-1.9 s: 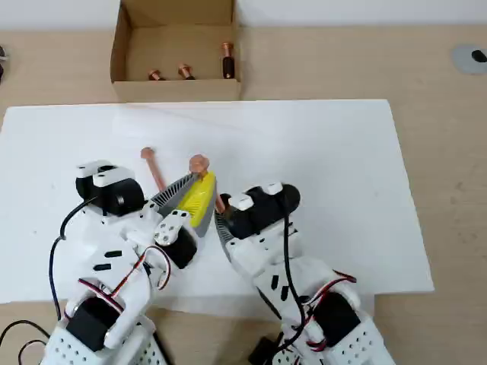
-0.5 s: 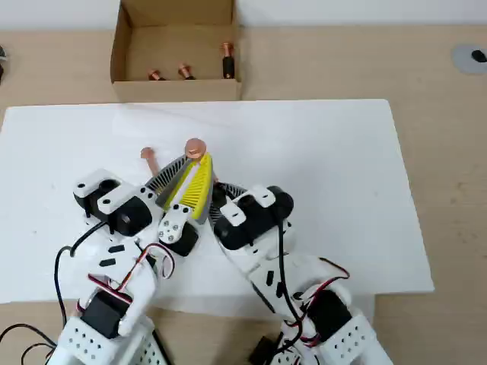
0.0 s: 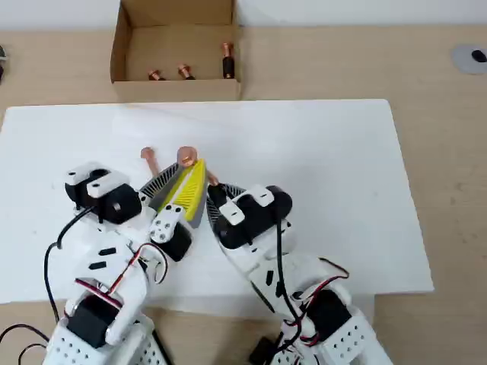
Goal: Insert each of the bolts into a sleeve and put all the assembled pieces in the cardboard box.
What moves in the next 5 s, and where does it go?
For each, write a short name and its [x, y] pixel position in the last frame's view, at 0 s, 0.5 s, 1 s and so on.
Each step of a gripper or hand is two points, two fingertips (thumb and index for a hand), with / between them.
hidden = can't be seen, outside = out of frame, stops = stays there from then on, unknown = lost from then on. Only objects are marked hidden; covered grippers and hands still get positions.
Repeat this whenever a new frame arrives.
copper bolt: [201, 170] [202, 175] [202, 176] [202, 176] [203, 174] [204, 175] [205, 176] [207, 176] [212, 185] [214, 192] [219, 195]
left gripper: [183, 162]/[201, 160] [185, 169]/[202, 167] [185, 170]/[202, 168] [185, 170]/[202, 169] [188, 166]/[205, 165] [189, 166]/[206, 165] [190, 167]/[207, 166] [193, 166]/[209, 166] [199, 178]/[221, 179] [200, 188]/[234, 192] [176, 193]/[215, 202]

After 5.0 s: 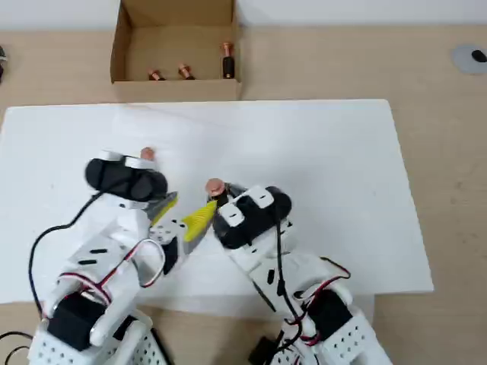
copper bolt: [219, 195] [248, 158] hidden hidden hidden [198, 65] [201, 62] [205, 60] stops
black sleeve: [221, 200] [250, 163] hidden hidden hidden [203, 72] [206, 71] [210, 70] stops
left gripper: [176, 193]/[215, 202] [116, 185]/[156, 179] [110, 199]/[145, 188] [110, 207]/[143, 193] [114, 207]/[147, 194] [115, 207]/[147, 194] [117, 212]/[149, 200] [121, 218]/[152, 207] stops
right gripper: [213, 200]/[228, 186] [237, 159]/[255, 147] [209, 91]/[225, 83] [194, 56]/[209, 50] [196, 67]/[215, 59] [197, 64]/[223, 53] [232, 44]/[261, 35] [298, 34]/[327, 28] [339, 46]/[368, 41] [313, 104]/[342, 100] [303, 152]/[330, 148]

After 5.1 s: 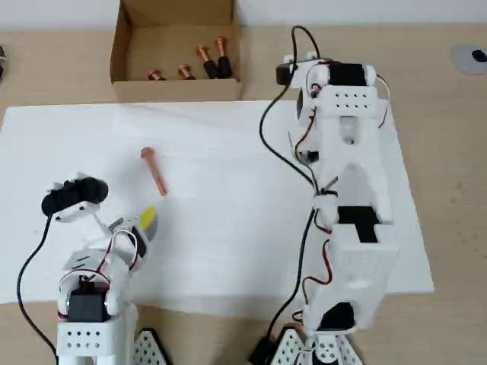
black sleeve: hidden hidden hidden hidden hidden hidden hidden [192, 303] [231, 232] [269, 160] [269, 160]
right gripper: [302, 160]/[329, 156] [309, 192]/[336, 186] [317, 224]/[342, 217] [303, 230]/[330, 224] [302, 232]/[329, 226] stops
human hand: outside outside outside outside outside [247, 354]/[245, 335] [231, 352]/[229, 338] [195, 325]/[193, 300] [229, 243]/[232, 222] [270, 168]/[279, 154] outside

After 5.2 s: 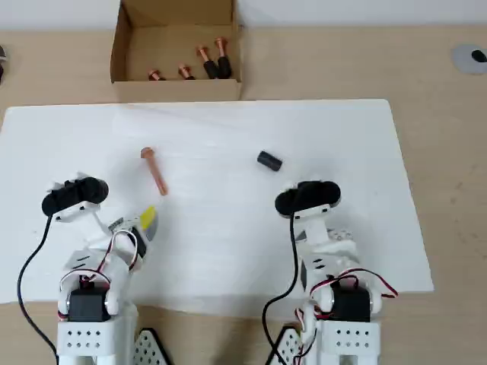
left gripper: [123, 218]/[153, 206] [123, 218]/[153, 206] [123, 218]/[153, 206] [123, 218]/[153, 206] [115, 212]/[146, 200] [101, 201]/[136, 191] [88, 190]/[125, 181] [92, 197]/[129, 190] [111, 189]/[142, 157] [128, 179]/[153, 138] [129, 177]/[153, 137]
right gripper: [301, 233]/[327, 228] [298, 234]/[324, 228] [294, 234]/[320, 226] [292, 234]/[318, 224] [289, 227]/[313, 215] [285, 215]/[307, 201] [281, 204]/[301, 187] [272, 179]/[291, 160] [263, 172]/[284, 150] [272, 169]/[291, 145] [269, 168]/[287, 147]

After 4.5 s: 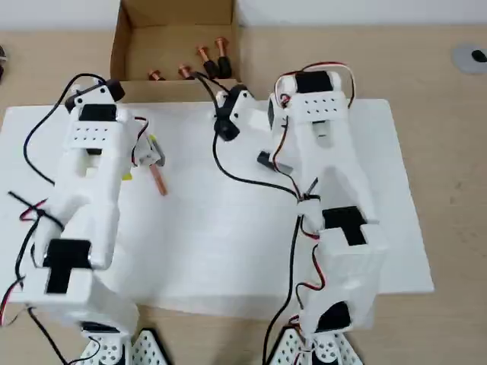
black sleeve: [269, 160] hidden hidden hidden hidden hidden hidden hidden hidden [277, 154] [279, 159]
left gripper: [128, 179]/[153, 138] [129, 177]/[153, 137] [129, 176]/[154, 135] [130, 175]/[154, 133] [113, 178]/[137, 136] [99, 174]/[120, 130] [100, 172]/[121, 129] [112, 165]/[133, 124] [139, 166]/[163, 133] [141, 167]/[160, 147] [143, 166]/[158, 153]
right gripper: [272, 169]/[291, 145] [269, 168]/[287, 147] [266, 168]/[283, 148] [263, 167]/[279, 149] [265, 167]/[276, 153] [266, 167]/[276, 153] [267, 156]/[277, 142] [262, 129]/[274, 114] [266, 146]/[279, 131] [272, 159]/[284, 144] [274, 166]/[287, 151]

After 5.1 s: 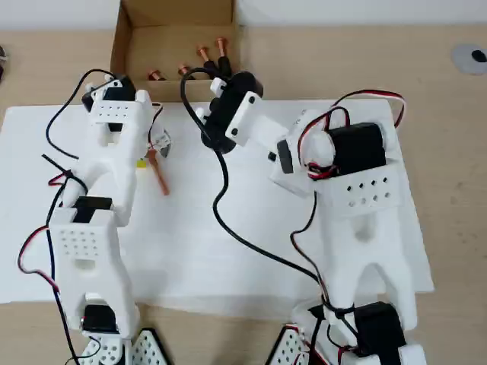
copper bolt: [156, 170] [150, 158] [142, 143] [123, 128] [123, 152] [143, 153] [163, 154] [175, 179] [186, 186] [191, 181] [190, 182]
black sleeve: [279, 160] [279, 160] [279, 160] hidden [263, 177] [233, 191] [202, 205] [203, 205] [204, 206] stops
left gripper: [143, 166]/[157, 154] [139, 151]/[153, 141] [131, 132]/[145, 123] [112, 109]/[129, 97] [112, 135]/[127, 128] [129, 136]/[145, 130] [147, 136]/[164, 132] [158, 161]/[176, 157] [170, 166]/[189, 165] [175, 161]/[194, 161] [173, 163]/[192, 162]
right gripper: [275, 167]/[288, 152] [275, 167]/[288, 152] [276, 159]/[290, 144] [275, 136]/[295, 122] [251, 181]/[271, 166] [222, 195]/[240, 180] [193, 209]/[209, 194] stops

